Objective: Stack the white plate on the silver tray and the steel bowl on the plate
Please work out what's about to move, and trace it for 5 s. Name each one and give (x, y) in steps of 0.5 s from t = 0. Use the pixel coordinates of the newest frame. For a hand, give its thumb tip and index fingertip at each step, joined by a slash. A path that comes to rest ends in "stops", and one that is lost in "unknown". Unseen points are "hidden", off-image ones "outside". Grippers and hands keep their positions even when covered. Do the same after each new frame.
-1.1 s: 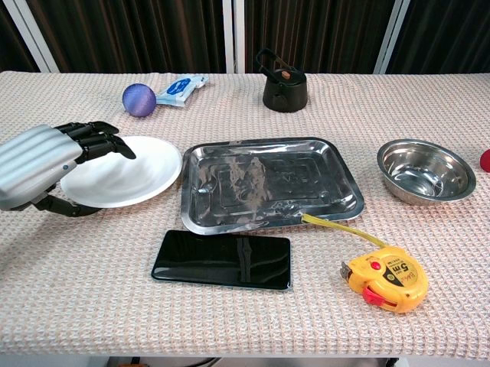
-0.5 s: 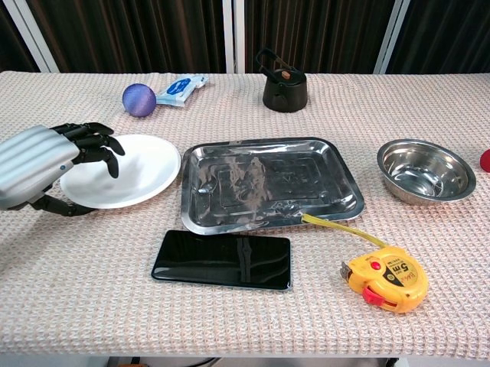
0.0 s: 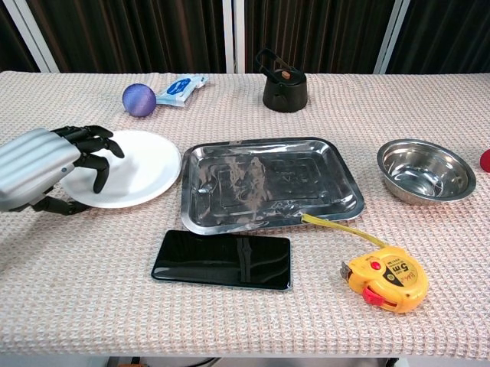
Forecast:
white plate: (121, 169) (127, 154) (191, 155) (252, 170) (274, 177) (270, 175) (266, 178) stops
left robot hand: (93, 205)/(96, 192) (93, 196)/(98, 182) (146, 195)/(154, 181) (202, 201)/(212, 190) (228, 200)/(237, 192) (229, 195)/(240, 186) (221, 200)/(259, 171) (196, 198)/(269, 136) (114, 156)/(168, 81) outside outside
right robot hand: outside outside outside outside outside outside outside outside outside (474, 209)/(424, 126) (448, 216)/(411, 161)

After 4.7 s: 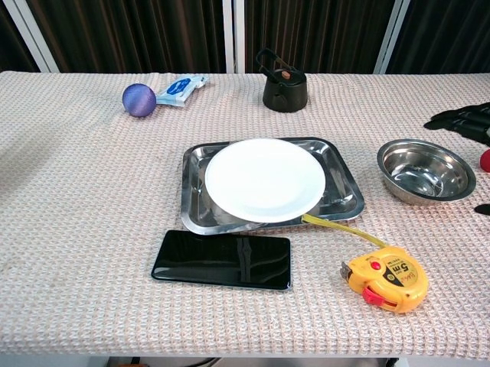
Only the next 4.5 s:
steel bowl: (426, 172) (426, 172) (424, 170) (440, 132) (334, 124) (289, 144) (275, 156) (265, 163) stops
right robot hand: (474, 209)/(424, 126) (431, 221)/(403, 183) (426, 205)/(429, 192) (438, 174)/(442, 160) (343, 160)/(343, 148) (301, 178)/(300, 166) (289, 189)/(288, 178) (283, 191)/(279, 183) (294, 183)/(251, 137) outside

